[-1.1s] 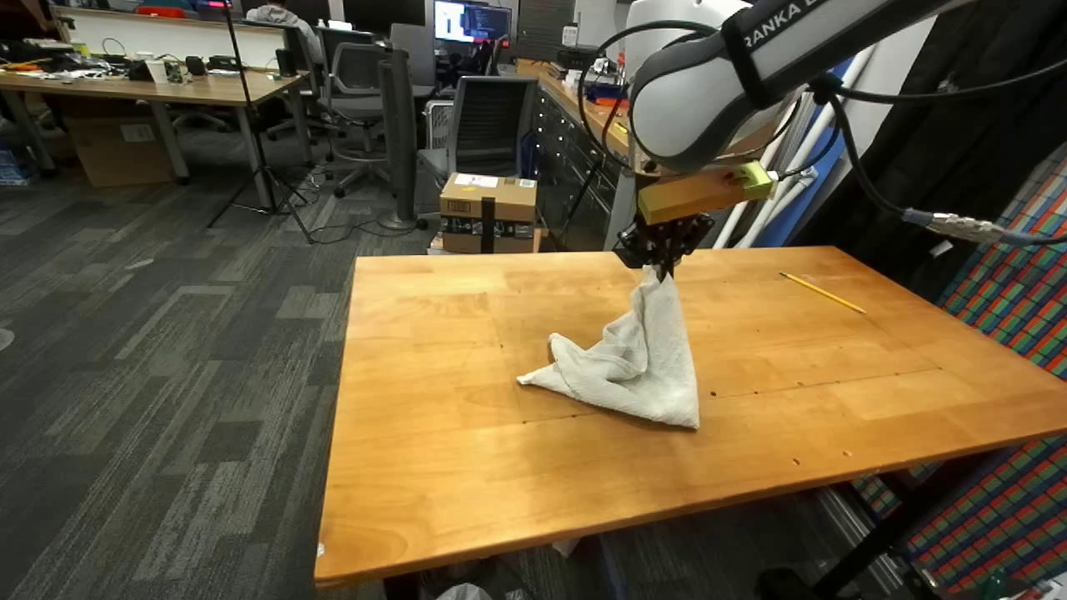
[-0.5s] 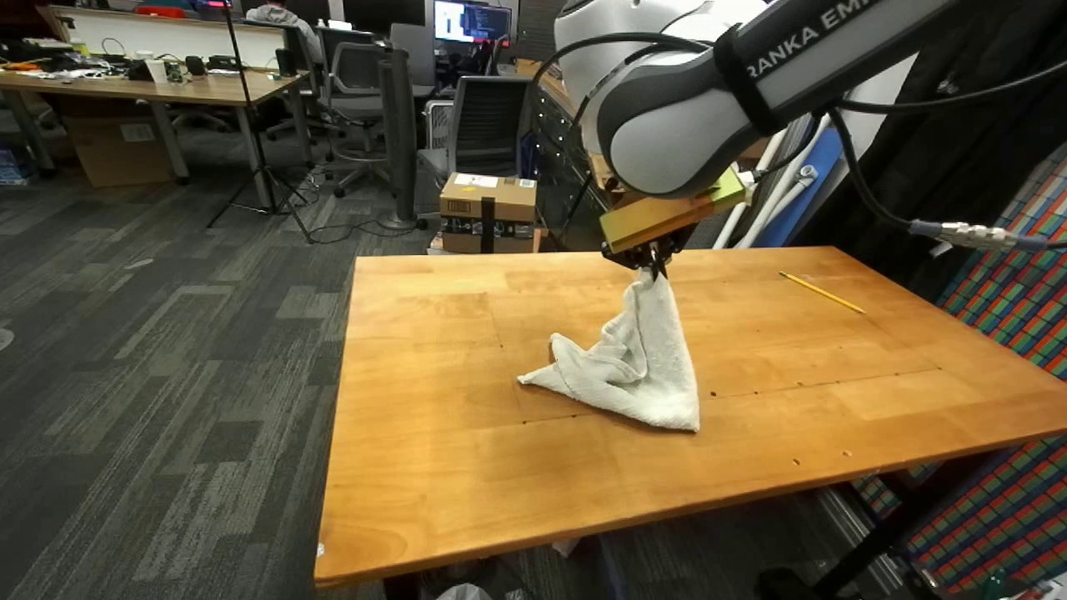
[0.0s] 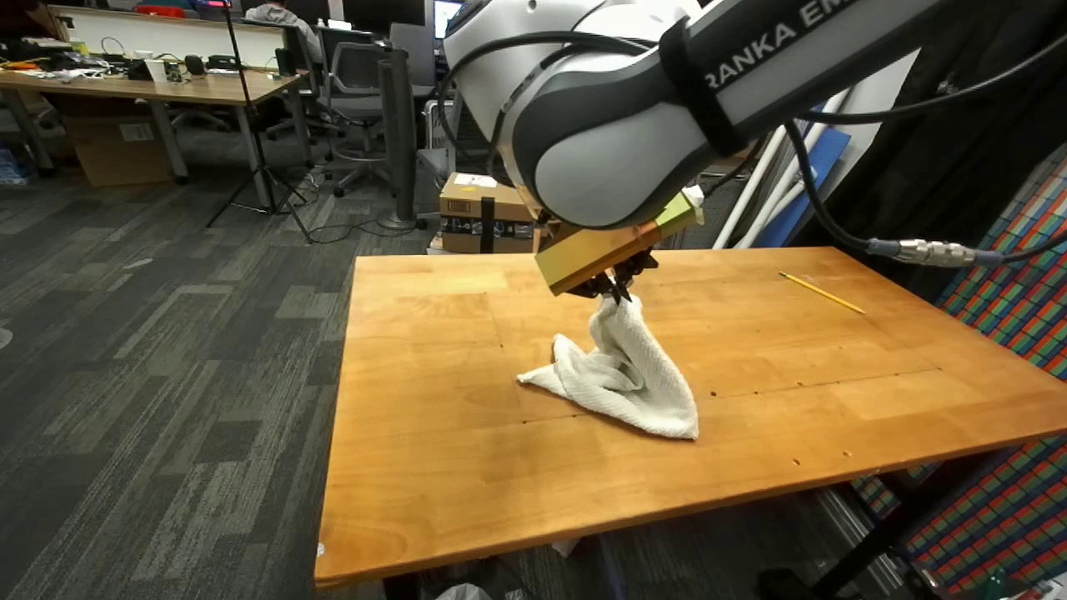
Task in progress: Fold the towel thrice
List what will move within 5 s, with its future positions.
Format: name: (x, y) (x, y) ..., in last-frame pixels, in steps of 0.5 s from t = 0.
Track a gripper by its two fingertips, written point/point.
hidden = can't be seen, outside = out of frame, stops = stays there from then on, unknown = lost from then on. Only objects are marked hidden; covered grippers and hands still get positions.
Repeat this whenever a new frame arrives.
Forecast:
gripper: (623, 297)/(621, 299) (589, 333)/(587, 334) (589, 336)/(586, 338) (606, 331)/(568, 344) (630, 315)/(566, 326) (704, 310)/(639, 302) (803, 336)/(734, 313) (897, 366)/(817, 333) (915, 368)/(833, 332) stops

